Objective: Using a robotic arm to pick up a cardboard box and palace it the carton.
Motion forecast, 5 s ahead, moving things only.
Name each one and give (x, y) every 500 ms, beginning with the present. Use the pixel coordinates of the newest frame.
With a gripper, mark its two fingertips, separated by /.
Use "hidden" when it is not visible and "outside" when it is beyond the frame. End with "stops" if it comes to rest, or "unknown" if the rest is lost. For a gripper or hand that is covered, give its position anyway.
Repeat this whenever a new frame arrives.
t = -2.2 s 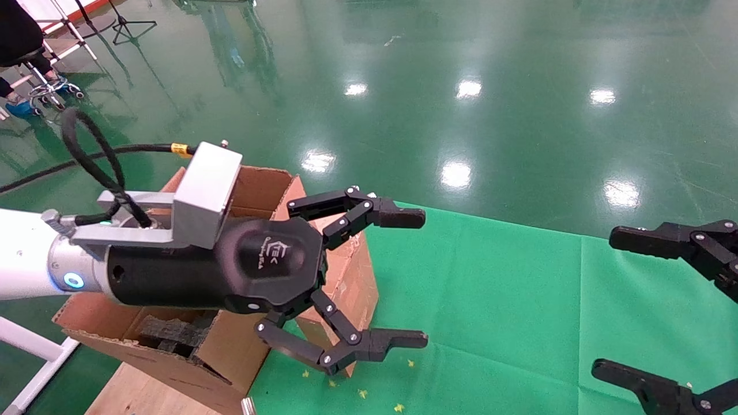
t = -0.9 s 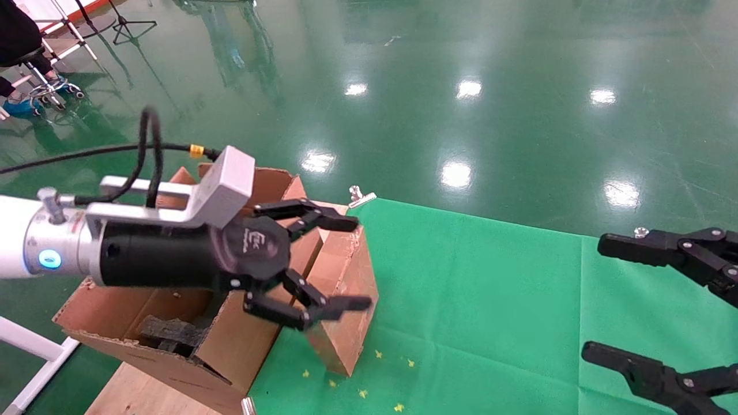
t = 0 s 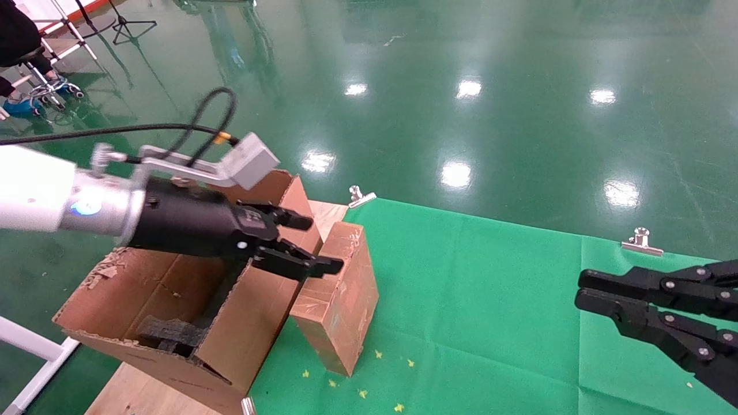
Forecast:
small brown cardboard box: (337, 297) (337, 297) (337, 297) (337, 297) (338, 301) (341, 307) (336, 237) (228, 97) (152, 180) (156, 239) (167, 261)
robot's left gripper: (341, 272)/(321, 235) (345, 282)/(317, 253) (348, 301)/(319, 272) (346, 305)/(319, 276) (346, 302)/(325, 279) (342, 293)/(332, 283) (317, 196)/(312, 193) (202, 105)/(197, 103) (148, 178)/(143, 176) (149, 225)/(144, 224) (160, 251)/(156, 249)
robot's right gripper: (688, 338)/(691, 315) (688, 329)/(689, 323) (688, 329)/(689, 323) (689, 338)/(691, 315) (697, 368)/(704, 294) (717, 399)/(724, 280) (726, 410)/(733, 276) stops

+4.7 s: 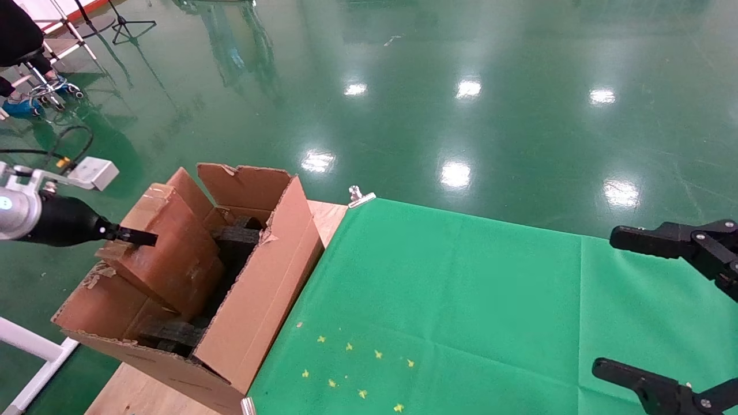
small brown cardboard box: (160, 251) (171, 267) (176, 276) (181, 279) (186, 283) (188, 286) (191, 286) (209, 301) stops
robot's left gripper: (153, 236)/(148, 235) (165, 259)/(161, 257) (168, 263)/(164, 262) (173, 267)/(169, 266) (186, 278)/(182, 277) (189, 280)/(185, 279) (193, 278)/(182, 275) (204, 261)/(179, 255) (213, 192)/(180, 192) (226, 144)/(200, 158) (241, 141)/(216, 154)

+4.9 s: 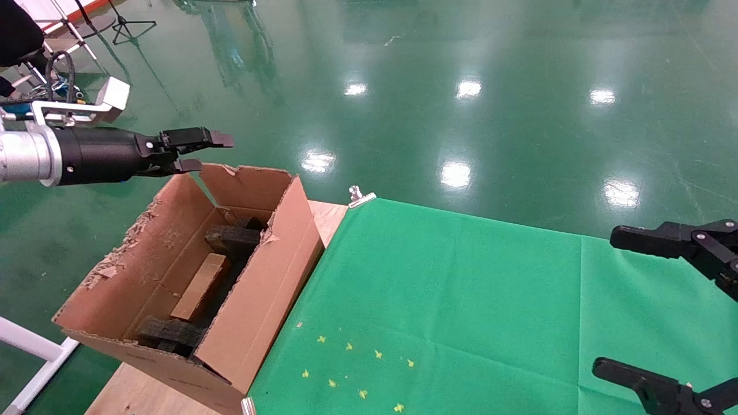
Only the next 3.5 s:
robot's left gripper: (235, 141)/(211, 155) (281, 146)/(257, 148) (332, 169)/(312, 151) (380, 218)/(366, 171) (416, 309)/(414, 218) (422, 341)/(424, 234) (421, 331)/(421, 229) (420, 328)/(420, 227)

